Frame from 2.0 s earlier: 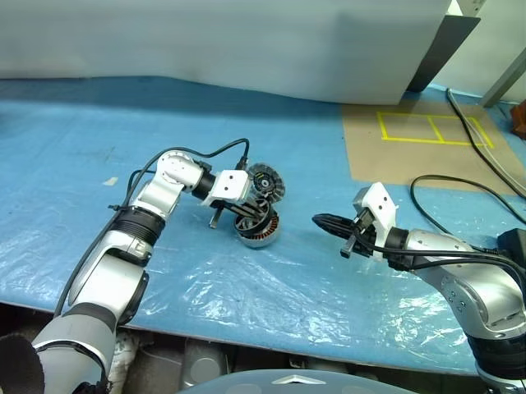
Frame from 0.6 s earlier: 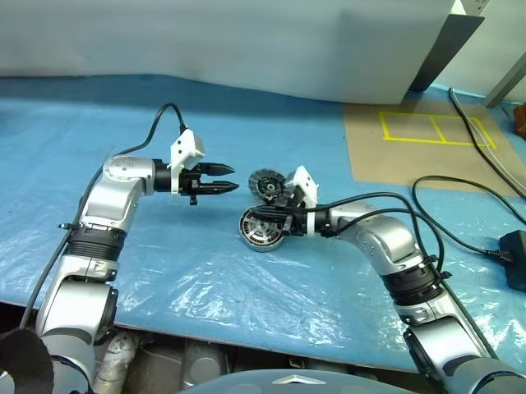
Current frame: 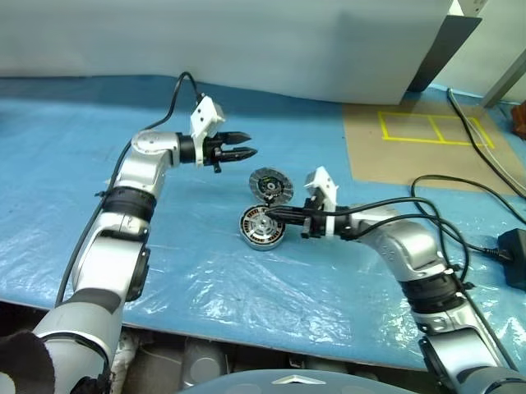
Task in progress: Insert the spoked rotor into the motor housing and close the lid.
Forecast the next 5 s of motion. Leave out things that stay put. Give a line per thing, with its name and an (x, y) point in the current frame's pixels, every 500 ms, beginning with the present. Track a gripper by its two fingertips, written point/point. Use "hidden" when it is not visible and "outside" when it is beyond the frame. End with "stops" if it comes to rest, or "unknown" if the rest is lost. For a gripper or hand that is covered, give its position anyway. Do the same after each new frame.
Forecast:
round silver motor lid: (271, 185) (272, 187) (276, 188) (279, 191) (270, 218) (268, 217) (267, 216) (267, 215) (265, 215) (260, 214) (254, 214)
left gripper: (251, 137)/(257, 151) (275, 142)/(281, 153) (273, 144)/(274, 147) (295, 171)/(297, 174) (277, 209)/(275, 213) (255, 191)/(254, 194) (232, 173)/(232, 176) (220, 171)/(221, 173) (228, 179)/(230, 181) (228, 192)/(229, 195) (228, 192)/(229, 194)
right gripper: (265, 213)/(267, 211) (294, 222)/(296, 220) (301, 212)/(303, 209) (303, 219)/(306, 217) (305, 227)/(307, 224) (302, 217)/(304, 214) (300, 208)/(302, 205) (284, 208)/(290, 197) (259, 229)/(272, 201) (255, 228)/(267, 200) (259, 225)/(267, 204)

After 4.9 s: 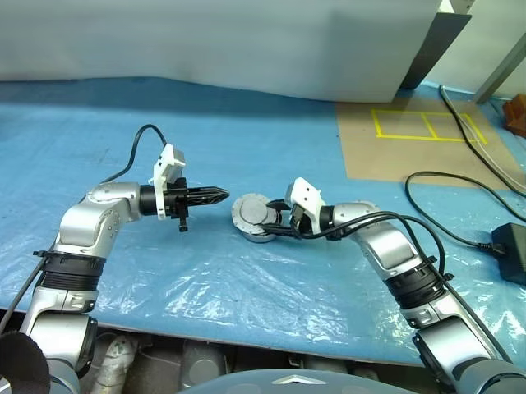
round silver motor lid: (254, 213) (256, 215) (257, 215) (257, 215) (261, 216) (261, 215) (263, 216) stops
left gripper: (228, 192)/(229, 195) (228, 191)/(229, 194) (227, 191)/(227, 194) (225, 191)/(226, 194) (227, 191)/(228, 194) (228, 192)/(229, 194) (231, 191)/(232, 193) (236, 188)/(237, 191) (241, 189)/(242, 192) (242, 190)/(243, 193) (250, 209)/(251, 212)
right gripper: (257, 226)/(265, 204) (265, 222)/(274, 200) (254, 226)/(263, 198) (246, 226)/(255, 199) (251, 224)/(260, 199) (250, 225)/(258, 199) (252, 227)/(261, 201) (256, 227)/(265, 201) stops

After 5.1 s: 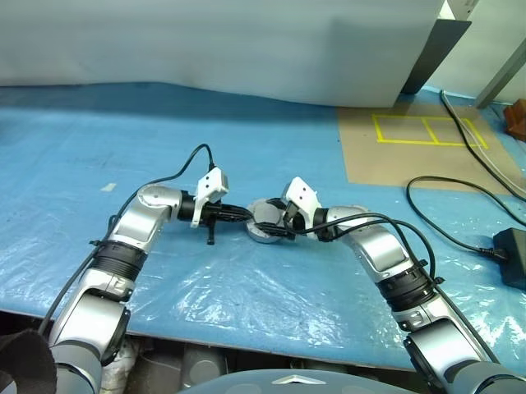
round silver motor housing: (266, 222) (269, 224) (272, 224) (272, 223) (270, 223) (268, 222) (265, 220) (261, 216) (254, 169) (249, 158) (247, 161)
round silver motor lid: (266, 217) (270, 219) (273, 219) (272, 218) (270, 218) (267, 218) (264, 217) (260, 212) (254, 167) (248, 155) (247, 158)
left gripper: (252, 213)/(252, 217) (251, 209)/(251, 212) (257, 215)/(257, 218) (257, 215)/(257, 218) (255, 215)/(255, 218) (252, 215)/(252, 218) (248, 201)/(248, 203) (238, 135)/(239, 137) (215, 199)/(217, 201) (225, 189)/(228, 189) (231, 180)/(237, 175)
right gripper: (254, 225)/(265, 201) (257, 227)/(269, 203) (260, 227)/(275, 199) (272, 204)/(291, 181) (274, 209)/(287, 197) (276, 213)/(283, 212) (277, 216)/(280, 222) (273, 211)/(276, 218) (270, 167)/(275, 177) (266, 155)/(271, 166) (264, 158)/(270, 168)

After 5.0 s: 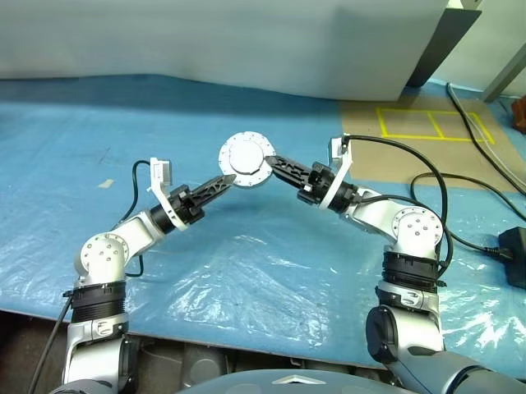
round silver motor housing: (247, 161) (249, 164) (248, 167) (251, 170) (255, 170) (213, 131) (155, 153) (122, 170) (95, 180) (108, 183) (129, 187)
round silver motor lid: (247, 158) (249, 163) (248, 166) (251, 169) (255, 168) (213, 129) (153, 150) (121, 166) (94, 176) (106, 178) (126, 182)
left gripper: (231, 180)/(237, 175) (261, 175)/(266, 168) (257, 167)/(262, 156) (257, 168)/(262, 158) (257, 167)/(262, 157) (215, 128)/(219, 116) (164, 155)/(162, 141) (139, 170)/(134, 157) (117, 178)/(111, 167) (138, 187)/(137, 177) (193, 202)/(203, 195)
right gripper: (264, 158)/(270, 168) (265, 161)/(271, 171) (265, 163)/(271, 173) (266, 157)/(272, 169) (265, 152)/(271, 165) (265, 158)/(271, 168) (261, 167)/(265, 171) (261, 175)/(264, 177) (260, 185)/(263, 187) (258, 193)/(260, 195) (260, 194)/(263, 196)

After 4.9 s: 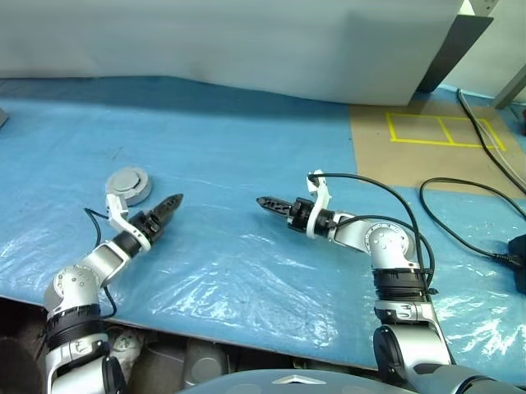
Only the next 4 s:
round silver motor housing: (130, 187) (125, 188) (120, 190) stops
round silver motor lid: (127, 182) (122, 183) (117, 185) stops
left gripper: (175, 204)/(183, 194) (265, 195)/(281, 198) (253, 173)/(274, 180) (253, 171)/(274, 178) (252, 169)/(275, 176) (253, 169)/(275, 176) (253, 170)/(275, 176) (256, 172)/(278, 178) (257, 173)/(279, 179)
right gripper: (256, 199)/(259, 202) (276, 172)/(281, 173) (295, 191)/(317, 186) (291, 184)/(314, 180) (287, 177)/(311, 174) (286, 177)/(308, 173) (286, 179)/(308, 174) (289, 179)/(310, 174) (291, 180)/(311, 174)

